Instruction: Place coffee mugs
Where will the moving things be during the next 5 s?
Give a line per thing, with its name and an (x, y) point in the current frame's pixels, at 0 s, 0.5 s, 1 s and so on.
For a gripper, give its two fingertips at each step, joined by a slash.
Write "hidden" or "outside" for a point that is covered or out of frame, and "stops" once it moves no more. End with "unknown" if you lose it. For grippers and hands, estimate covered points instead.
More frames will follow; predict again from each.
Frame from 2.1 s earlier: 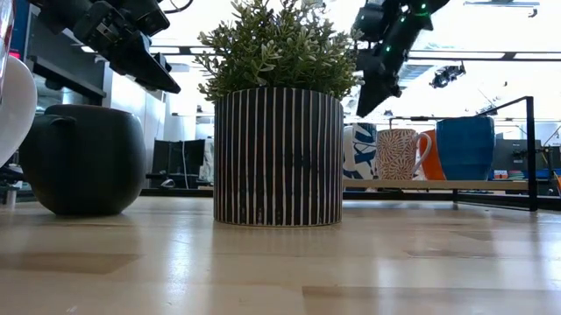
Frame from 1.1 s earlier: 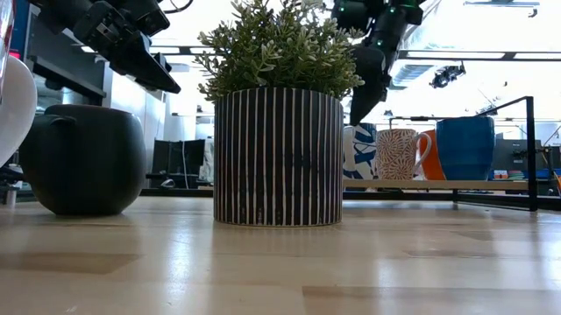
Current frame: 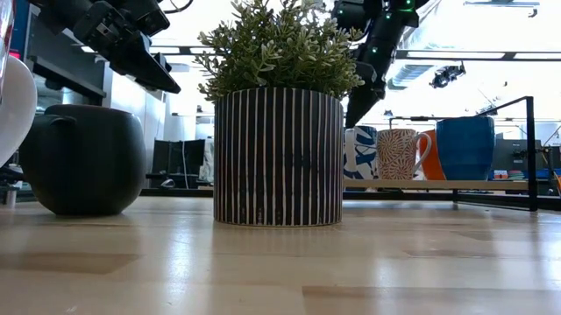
black round mug: (82, 160) (82, 160) (82, 160) (82, 160) (82, 160) (76, 159) (96, 112) (146, 3) hidden (363, 17) (394, 61)
robot's left gripper: (178, 92)/(172, 87) (177, 92)/(171, 88) (150, 106)/(143, 99) (131, 112)/(126, 105) (111, 144)/(108, 139) (102, 158)/(99, 154) (114, 134)/(114, 134) outside outside (379, 55)/(379, 54) (381, 89)/(381, 89)
robot's right gripper: (347, 136)/(348, 136) (349, 101)/(350, 102) (421, 54)/(420, 56) (453, 35)/(452, 38) (454, 30)/(453, 32) (450, 31)/(448, 33) (451, 33)/(450, 35) (463, 61)/(463, 62) (454, 61)/(453, 61) stops

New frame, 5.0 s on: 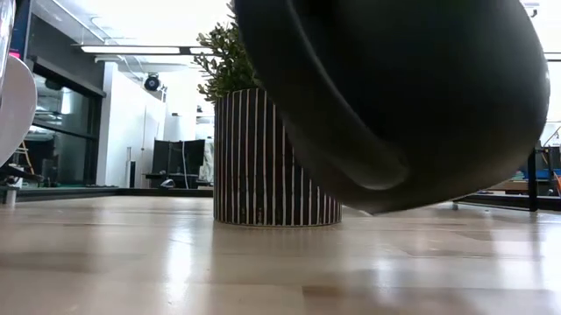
black round mug: (394, 61) (399, 91) (408, 116) (413, 118) (419, 121) stops
robot's left gripper: (381, 89)/(381, 89) (386, 107)/(387, 107) (409, 95)/(412, 92) (422, 46)/(426, 37) outside outside (33, 60)/(15, 54) (118, 62)/(101, 57) (114, 97)/(97, 92) (116, 84)/(101, 78) (115, 85)/(101, 78)
robot's right gripper: (455, 61)/(455, 61) (455, 61)/(455, 61) (455, 61)/(455, 61) (456, 61)/(455, 61) (458, 57)/(458, 58) (480, 28)/(479, 30) (480, 9)/(478, 12) (429, 47)/(429, 49) (412, 49)/(412, 51) (398, 11)/(396, 18) (416, 65)/(401, 96)

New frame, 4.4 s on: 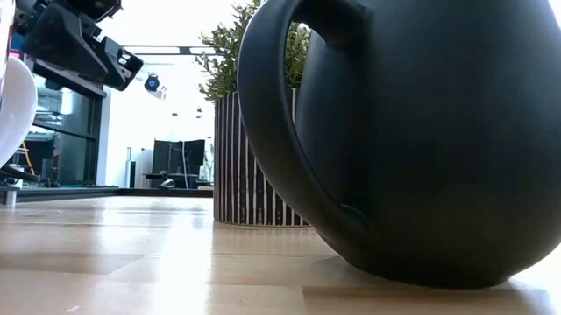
black round mug: (419, 121) (419, 121) (419, 121) (419, 118) (416, 121) (428, 121) (438, 121) (482, 104) (540, 101) (491, 73) (444, 93)
robot's left gripper: (116, 84)/(101, 77) (115, 85)/(101, 78) (127, 73)/(112, 65) (120, 92)/(104, 85) (125, 96)/(110, 88) stops
robot's right gripper: (400, 13)/(398, 16) (415, 55)/(401, 86) (399, 57)/(385, 94) (397, 109)/(384, 135) (385, 152)/(380, 172) (393, 145)/(384, 169) (392, 143)/(384, 167) (391, 159)/(388, 171) (471, 179)/(470, 179) (473, 98)/(473, 98) (416, 91)/(416, 91)

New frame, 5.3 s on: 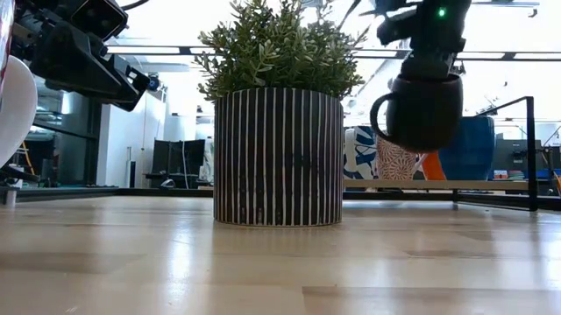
black round mug: (420, 114) (411, 142) (404, 145) (404, 145) (404, 138) (403, 134) (404, 134) (407, 139) (411, 144) stops
robot's right gripper: (424, 107)/(424, 107) (413, 138)/(413, 138) (410, 144)/(410, 144) (414, 150)/(414, 150) (412, 144)/(412, 144) (410, 142)/(410, 142) (412, 143)/(412, 143) (415, 146)/(415, 146) (420, 149)/(420, 149) (420, 148)/(421, 148) (415, 147)/(418, 144)

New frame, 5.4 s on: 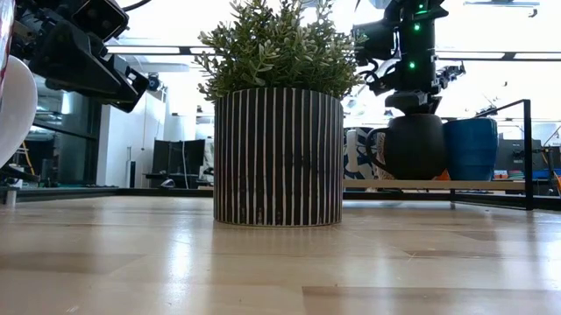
robot's left gripper: (127, 97)/(112, 90) (127, 97)/(112, 90) (127, 97)/(112, 90) (127, 98)/(113, 89) (109, 92)/(93, 80) outside outside outside outside outside outside
robot's right gripper: (417, 148)/(421, 145) (418, 134)/(422, 132) (403, 119)/(408, 119) (399, 106)/(401, 109) (417, 133)/(414, 134) (455, 126)/(448, 127) (443, 121)/(439, 121) (435, 119)/(433, 119) (434, 119)/(432, 119) (432, 118)/(430, 118) (427, 117)/(426, 116)

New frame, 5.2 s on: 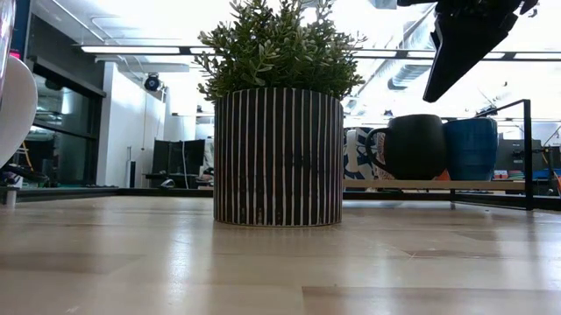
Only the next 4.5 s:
green faceted mug: hidden hidden hidden (46, 0) hidden (337, 0) (397, 9) (458, 31) (457, 92) (416, 128)
robot's left gripper: outside outside outside outside outside outside (397, 25)/(397, 24) (444, 70)/(444, 68) (407, 116)/(408, 115) (372, 132)/(376, 122)
robot's right gripper: (427, 117)/(426, 116) (427, 117)/(426, 116) (427, 117)/(426, 116) (435, 118)/(433, 117) (491, 105)/(490, 101) (509, 114)/(515, 110) (513, 127)/(520, 123) (519, 136)/(524, 132) (520, 133)/(524, 130) (512, 130)/(516, 127)

